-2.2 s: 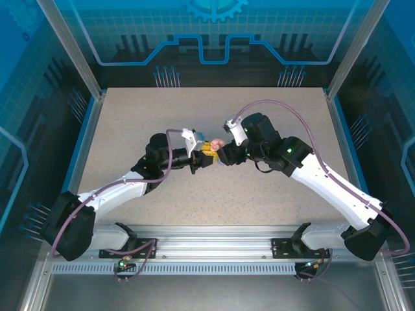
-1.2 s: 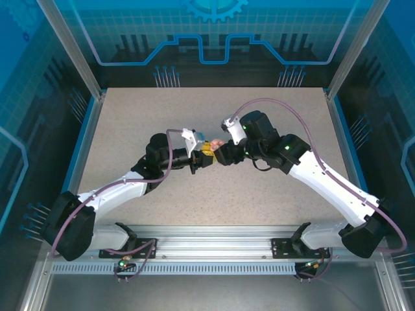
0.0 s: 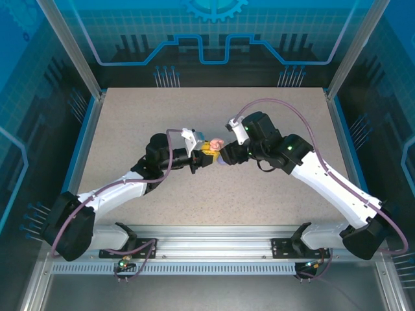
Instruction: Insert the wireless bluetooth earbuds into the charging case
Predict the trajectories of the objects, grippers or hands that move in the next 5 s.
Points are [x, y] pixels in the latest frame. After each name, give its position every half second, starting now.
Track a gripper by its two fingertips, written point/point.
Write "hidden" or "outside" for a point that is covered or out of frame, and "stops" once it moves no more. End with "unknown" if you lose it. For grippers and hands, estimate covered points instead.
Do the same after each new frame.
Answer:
pink charging case: [217, 144] [217, 144] [216, 144] [216, 144] [216, 144] [212, 146] [206, 148] [202, 150] stops
pink earbud: [216, 146] [216, 146] hidden hidden hidden hidden hidden [201, 151] stops
robot's left gripper: [217, 149]/[218, 152] [216, 148]/[218, 152] [216, 148]/[218, 152] [216, 148]/[218, 152] [216, 148]/[218, 152] [216, 148]/[218, 152] [208, 148]/[210, 152] [201, 153]/[203, 157] stops
robot's right gripper: [224, 151]/[238, 143] [221, 154]/[234, 145] [216, 147]/[225, 141] [216, 146]/[225, 141] [218, 144]/[228, 139] [219, 144]/[231, 137] [239, 138]/[252, 134] [230, 141]/[240, 140] [229, 143]/[236, 143] stops

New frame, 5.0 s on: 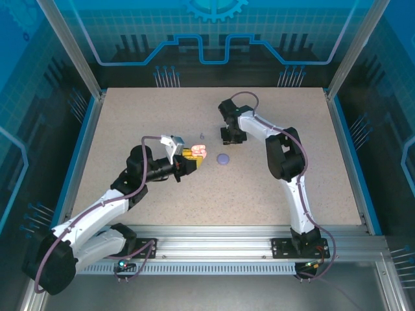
robot's right gripper: [228, 143]/[234, 143] [229, 144]/[232, 143] [241, 153]/[243, 152] [239, 161]/[245, 157] [239, 159]/[247, 157] [242, 164]/[243, 164] [244, 160]/[245, 160] [244, 157]/[247, 157] [237, 151]/[246, 150] [238, 156]/[246, 155] [238, 156]/[245, 155]

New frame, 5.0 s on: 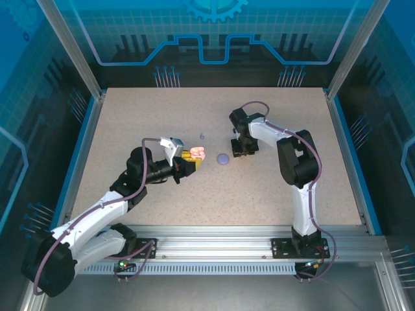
pink charging case: [198, 154] [197, 153] [197, 153] [201, 155] [209, 152] [216, 148] [221, 144] [221, 143] [221, 141] [221, 139] [221, 138]
pink earbud: [197, 155] [197, 155] [196, 154] [201, 157] [209, 153] [215, 148] [220, 144] [220, 144] [220, 143] [220, 141] [220, 140]
pink earbud: [241, 157] [243, 158] [245, 159] hidden hidden hidden hidden hidden [221, 135] stops
robot's left gripper: [198, 157]/[200, 160] [197, 156]/[199, 159] [197, 156]/[199, 159] [201, 159]/[203, 161] [209, 156]/[212, 158] [218, 148]/[220, 151] [222, 147]/[224, 150] [224, 146]/[225, 150] [225, 143]/[227, 148] stops
robot's right gripper: [238, 156]/[245, 155] [238, 156]/[243, 155] [241, 156]/[244, 156] [245, 155]/[248, 155] [244, 140]/[247, 141] [236, 133]/[239, 132] [227, 133]/[229, 132] stops

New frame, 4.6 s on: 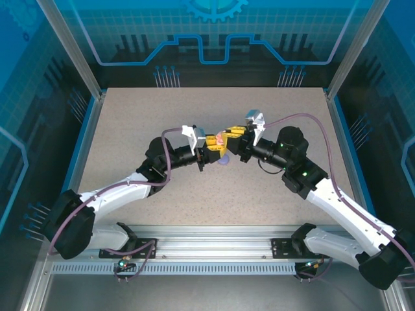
robot's right gripper: [224, 134]/[226, 132] [224, 134]/[227, 131] [224, 135]/[227, 132] [224, 136]/[227, 133] [224, 138]/[228, 134] [222, 139]/[228, 133] [222, 139]/[231, 130] [225, 135]/[236, 126] [237, 137]/[244, 133] [232, 140]/[238, 136] [228, 141]/[235, 136]

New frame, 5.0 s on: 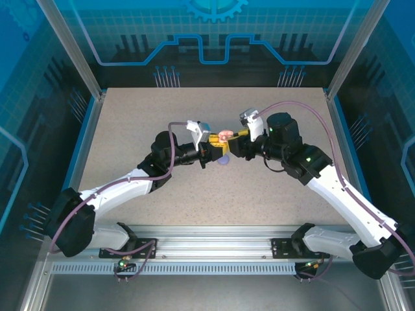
pink charging case: [226, 137] [225, 138] [227, 140] [229, 144] [232, 148] [222, 137] [194, 131] [174, 149] hidden hidden hidden
robot's left gripper: [226, 141]/[228, 145] [226, 142]/[228, 145] [227, 146]/[228, 149] [231, 150]/[232, 154] [234, 151]/[234, 156] [224, 140]/[226, 143] [194, 132]/[197, 132] [172, 152]/[175, 150] [168, 159]/[175, 154] [154, 159]/[167, 150] [184, 155]/[197, 151]
robot's right gripper: [228, 141]/[235, 136] [226, 140]/[234, 134] [246, 131]/[255, 128] [240, 141]/[246, 138] [238, 142]/[243, 139] [246, 141]/[254, 137] [251, 142]/[259, 139] [251, 142]/[260, 139] [252, 143]/[261, 140] [249, 144]/[259, 141] [236, 154]/[244, 153]

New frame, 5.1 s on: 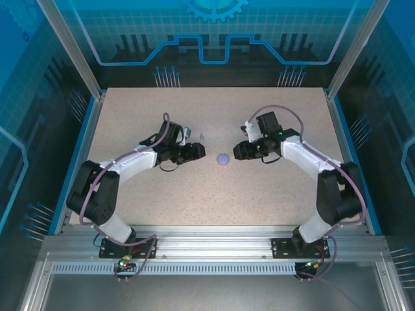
purple charging case: [223, 159] [223, 159] [224, 160] [225, 162] [226, 164] stops
robot's left gripper: [192, 158]/[204, 154] [210, 166]/[218, 162] [217, 167]/[223, 163] [218, 166]/[223, 163] [218, 166]/[223, 163] [215, 169]/[221, 165] [221, 171]/[227, 166] stops
robot's right gripper: [234, 155]/[241, 154] [223, 149]/[228, 149] [221, 152]/[226, 152] [224, 158]/[229, 158] [227, 158]/[233, 158] [228, 160]/[234, 160] [228, 162]/[233, 162] stops

